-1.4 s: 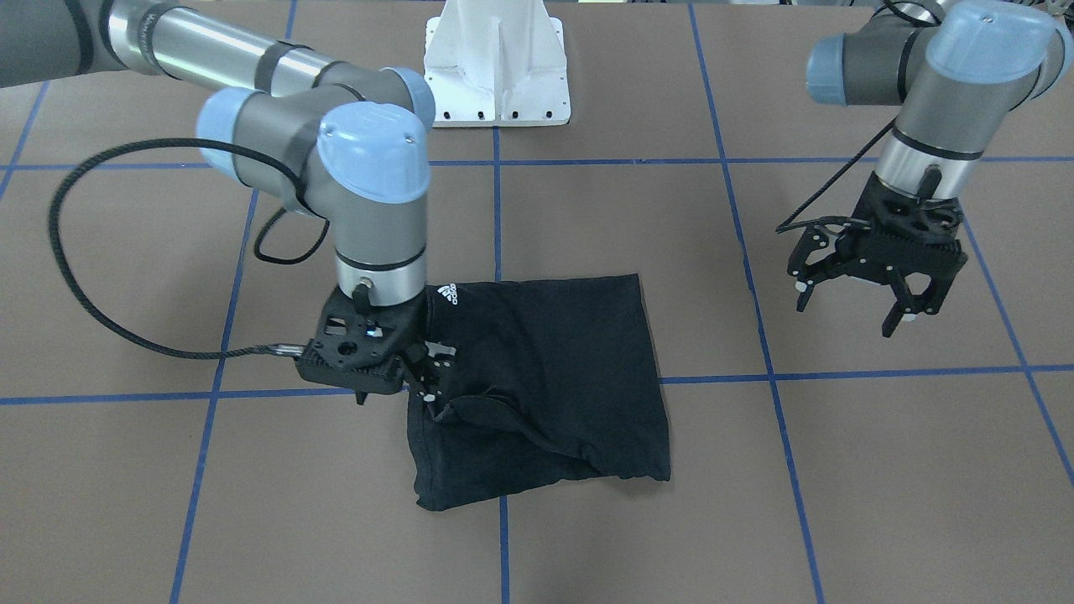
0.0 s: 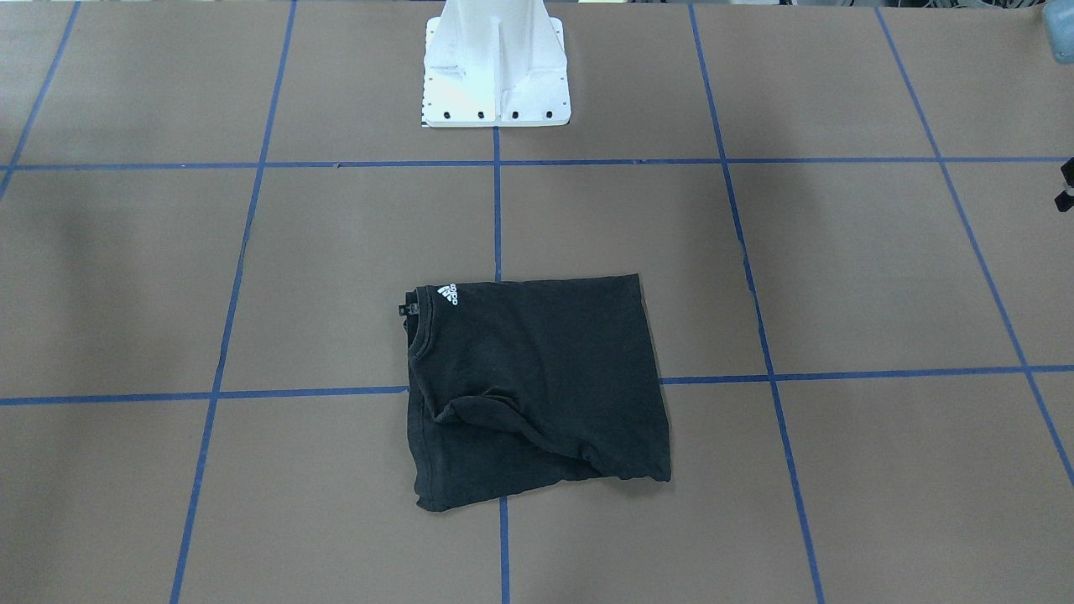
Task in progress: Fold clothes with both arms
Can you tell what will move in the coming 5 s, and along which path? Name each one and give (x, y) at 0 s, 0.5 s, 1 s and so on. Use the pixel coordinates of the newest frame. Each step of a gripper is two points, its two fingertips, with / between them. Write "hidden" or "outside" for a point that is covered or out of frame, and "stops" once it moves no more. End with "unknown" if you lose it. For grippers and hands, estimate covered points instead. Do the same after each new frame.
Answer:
robot's left gripper: outside/(1062, 210) outside/(1051, 175) outside/(1072, 159) outside stops

